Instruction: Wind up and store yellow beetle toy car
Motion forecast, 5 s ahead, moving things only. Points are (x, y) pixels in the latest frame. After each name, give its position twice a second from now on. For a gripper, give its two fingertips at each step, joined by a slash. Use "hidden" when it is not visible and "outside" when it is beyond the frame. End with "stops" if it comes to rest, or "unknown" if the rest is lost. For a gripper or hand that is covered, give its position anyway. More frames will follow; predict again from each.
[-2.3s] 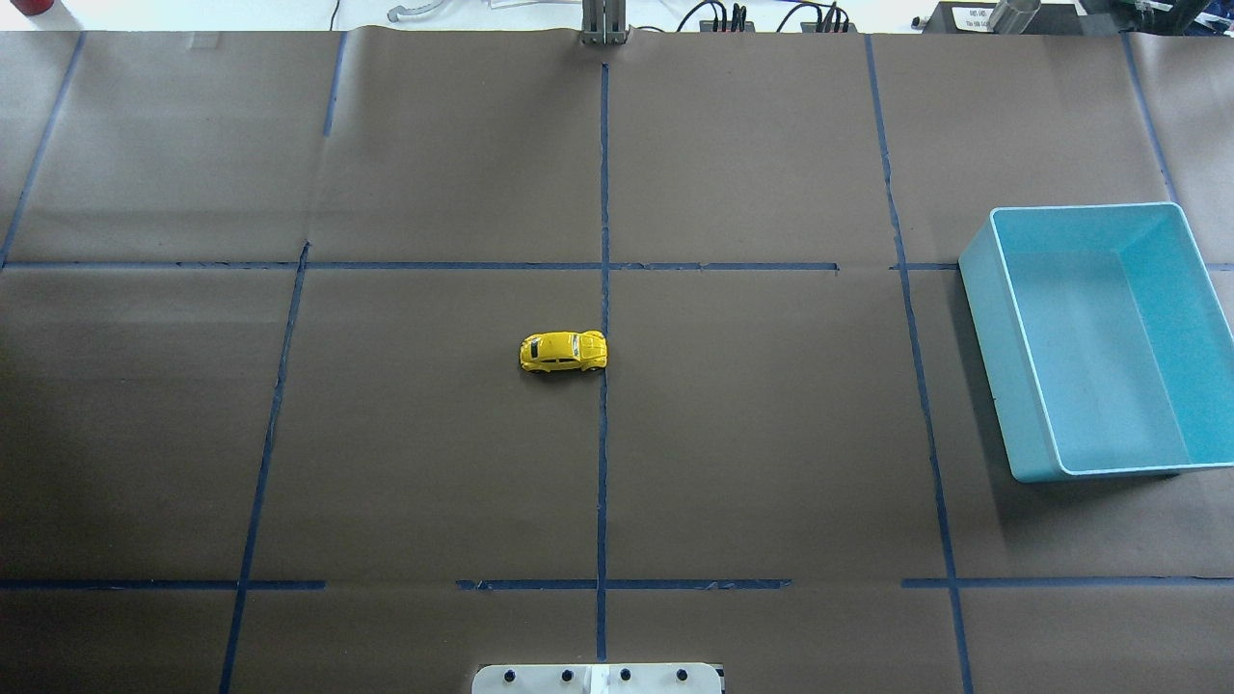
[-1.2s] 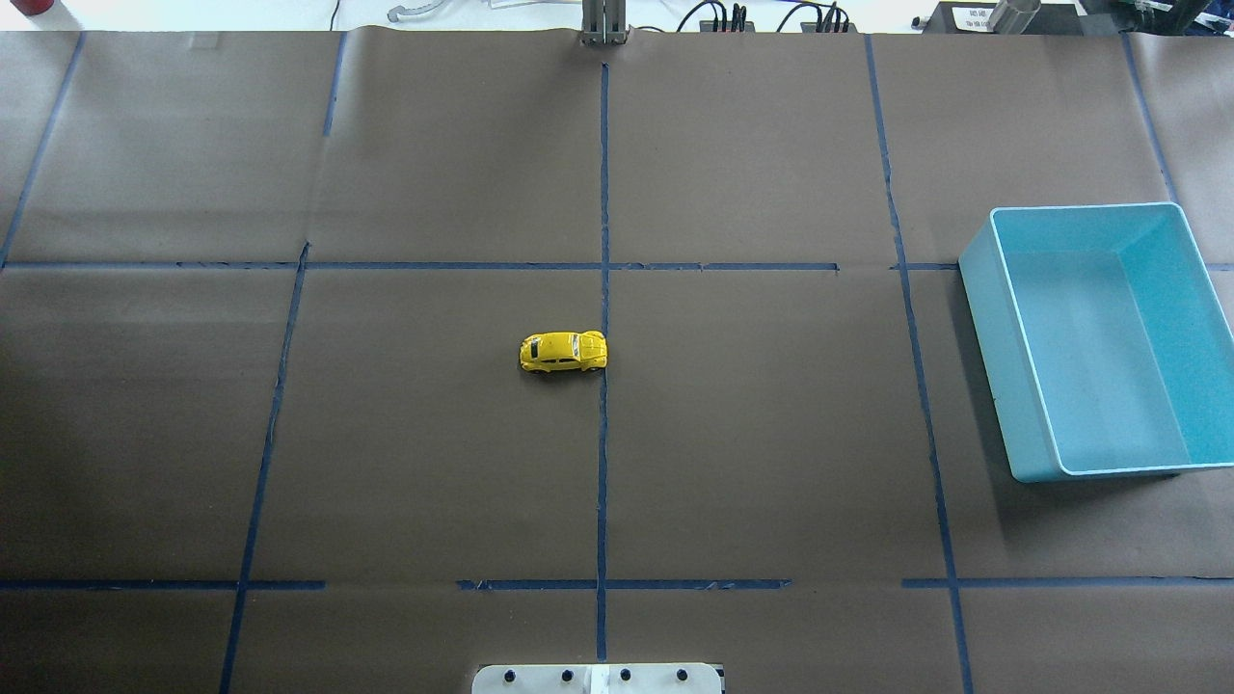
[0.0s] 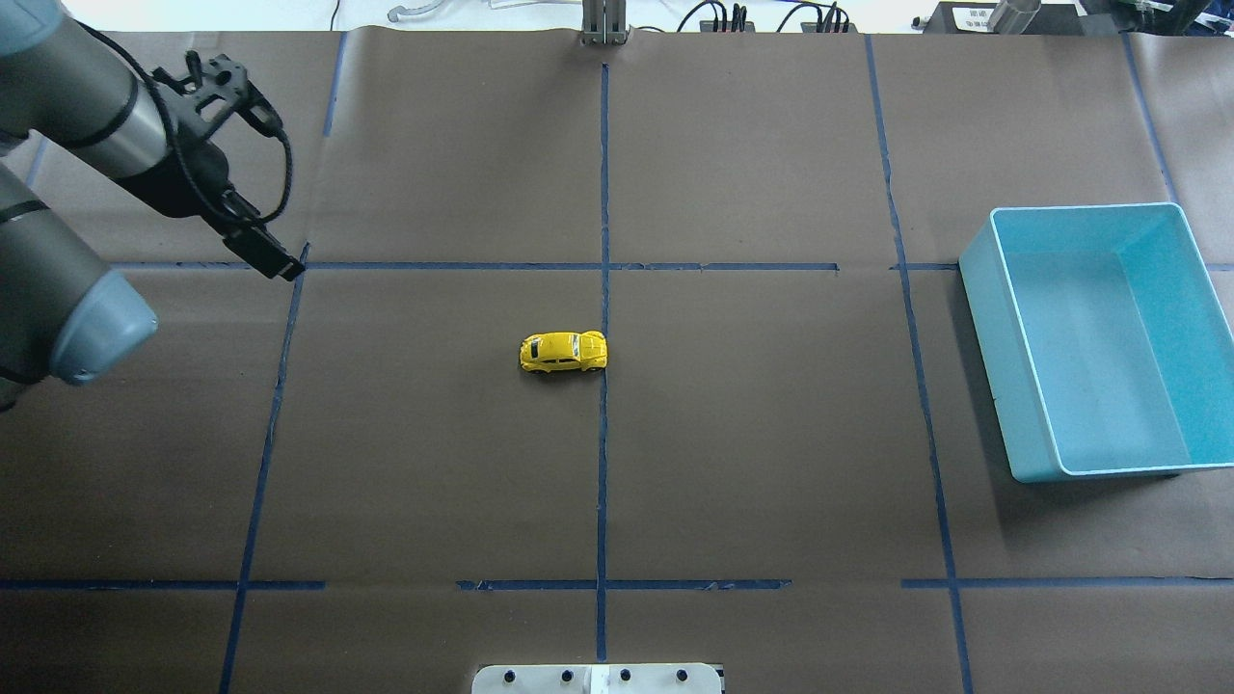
yellow beetle toy car: (563, 351) (563, 351) (563, 351) (563, 351) (563, 351) (563, 351) (563, 351) hidden (600, 355) (616, 359) (632, 364)
robot's left gripper: (251, 225)/(291, 274) (434, 291)/(463, 353) (592, 307)/(623, 373) (616, 313)/(629, 384) (588, 284)/(583, 355) (583, 299)/(578, 365) (585, 314)/(580, 378) (589, 339)/(585, 389) (609, 347)/(606, 383) (650, 344)/(650, 381) (658, 350)/(658, 387)

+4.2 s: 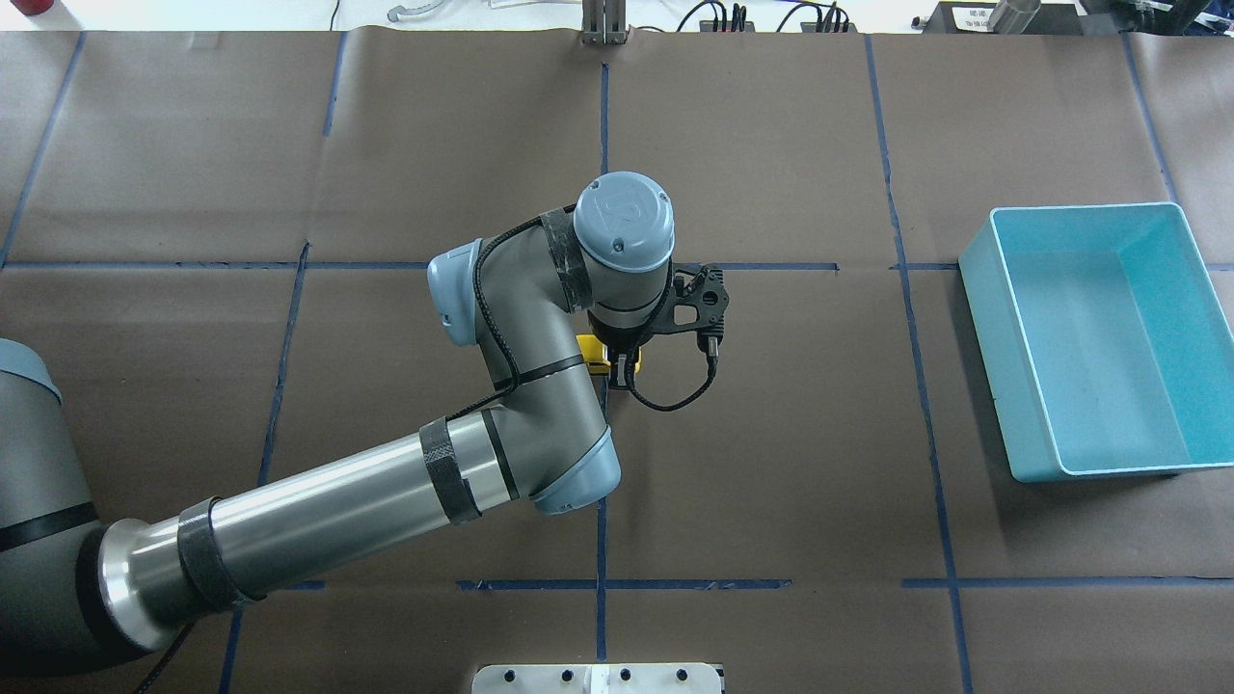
yellow beetle toy car: (600, 355) (623, 362) (632, 363) (630, 362) (627, 362) (620, 362) (612, 364) (595, 361) (578, 360) (560, 362) (540, 364)
robot's left gripper: (623, 344)/(621, 380) (654, 348)/(655, 384) (659, 350)/(659, 387) (658, 349)/(657, 385) (652, 350)/(651, 387) (646, 351)/(645, 387) (639, 352)/(638, 389) (625, 351)/(624, 387) (605, 348)/(603, 384) (589, 352)/(587, 388) (570, 353)/(567, 388)

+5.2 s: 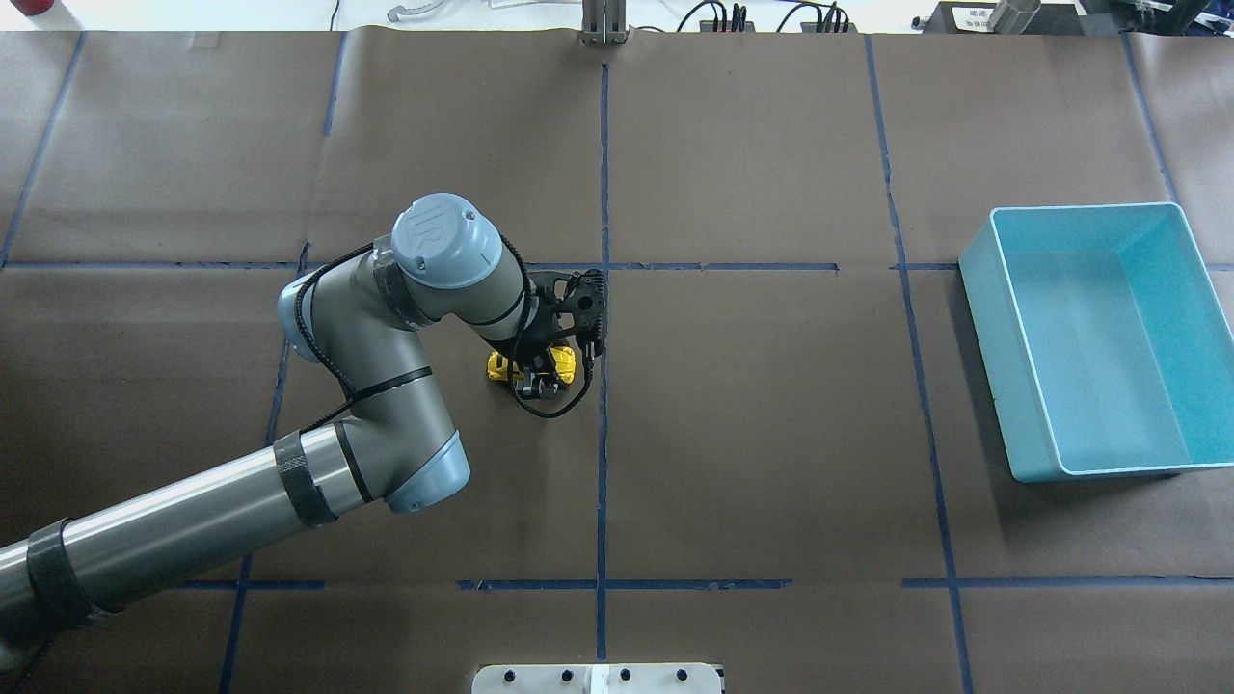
yellow beetle toy car: (532, 364) (515, 364) (497, 366) (484, 371) (474, 376) (482, 378) (575, 395) (818, 440) (970, 470) stops
robot's left gripper: (562, 354)/(560, 390) (545, 355)/(542, 391) (530, 356)/(525, 391) (514, 364)/(509, 399) (504, 365)/(498, 401) (501, 363)/(494, 400) (499, 345)/(485, 410) (497, 345)/(484, 410) (497, 345)/(483, 410) (476, 321)/(465, 386) (389, 262)/(389, 327)

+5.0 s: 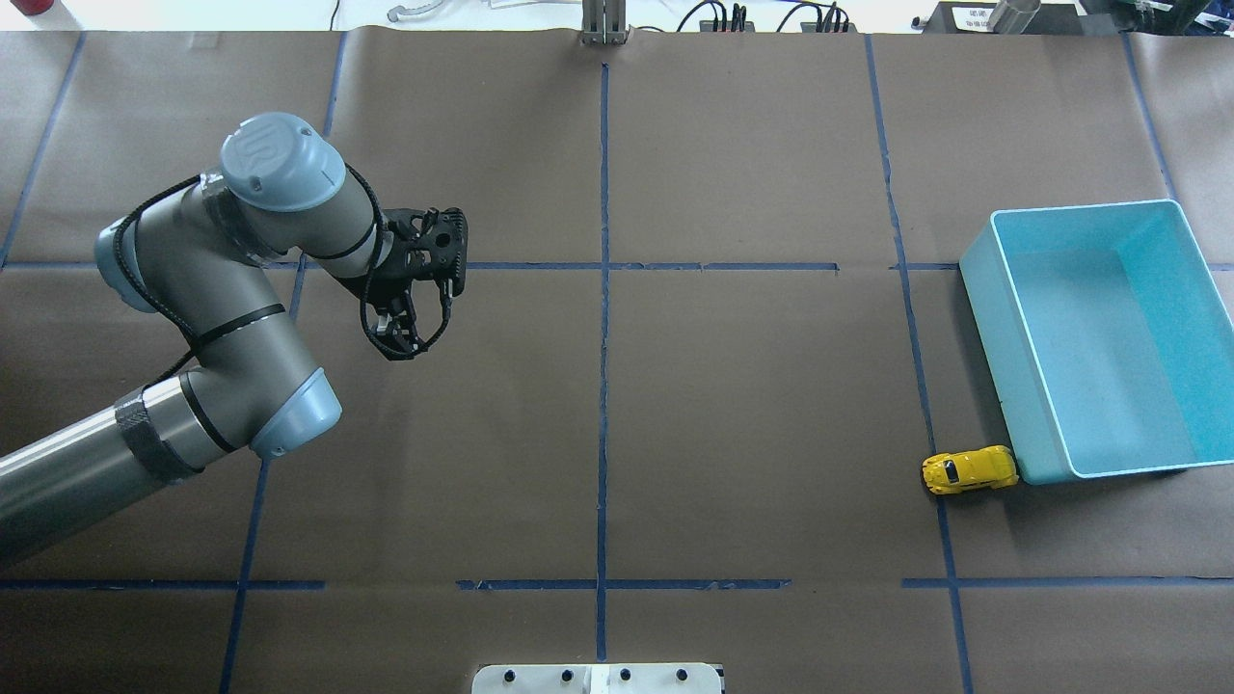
robot's left gripper: (384, 260)/(385, 324) (239, 207)/(260, 267) (29, 202)/(70, 252) outside outside outside stops
robot's right gripper: outside outside (1118, 270)/(1164, 223) (981, 317)/(1013, 256) (938, 366)/(954, 296) (933, 413)/(931, 339) (961, 464)/(950, 388) (960, 488)/(946, 412) (971, 505)/(954, 430) (978, 509)/(960, 435) (979, 513)/(961, 441)

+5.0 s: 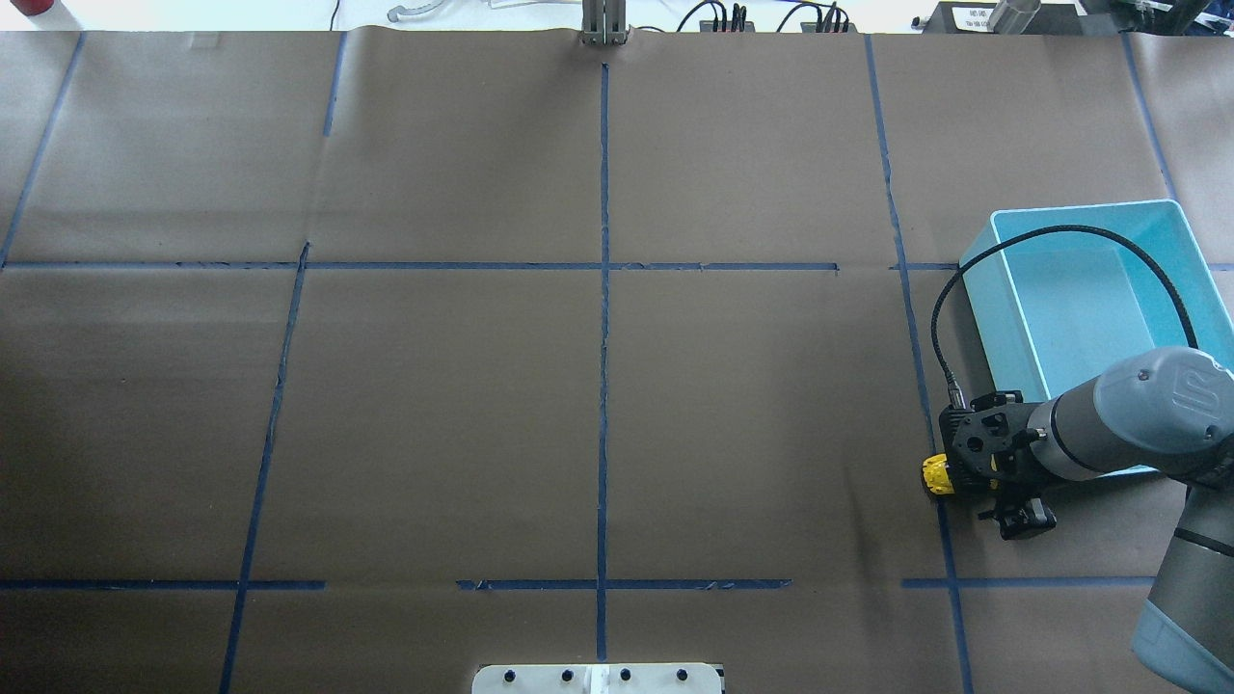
yellow beetle toy car: (970, 470) (970, 476) (968, 471) (1022, 427) (1080, 381) (1131, 341) (1135, 341) (1099, 358) (1087, 372) stops
robot's right gripper: (978, 514)/(961, 441) (970, 507)/(955, 454) (965, 495)/(955, 459) (956, 457)/(947, 419) (1029, 385)/(1017, 347) (1137, 366)/(1123, 329) (1124, 361)/(1113, 328) (1091, 378)/(1079, 346) (1085, 388)/(1071, 350) (1095, 384)/(1071, 319) (1174, 328)/(1165, 258)

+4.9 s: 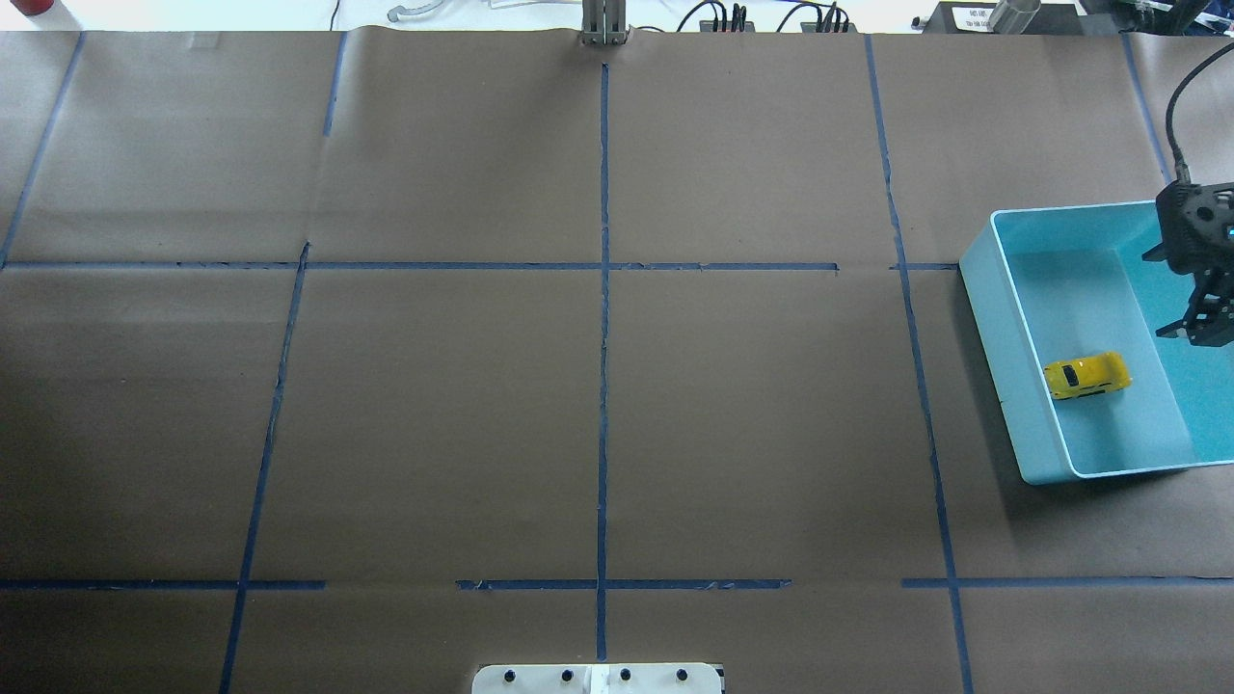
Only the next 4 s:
robot's right gripper: (1141, 341)/(1126, 273) outside outside outside outside outside outside stops

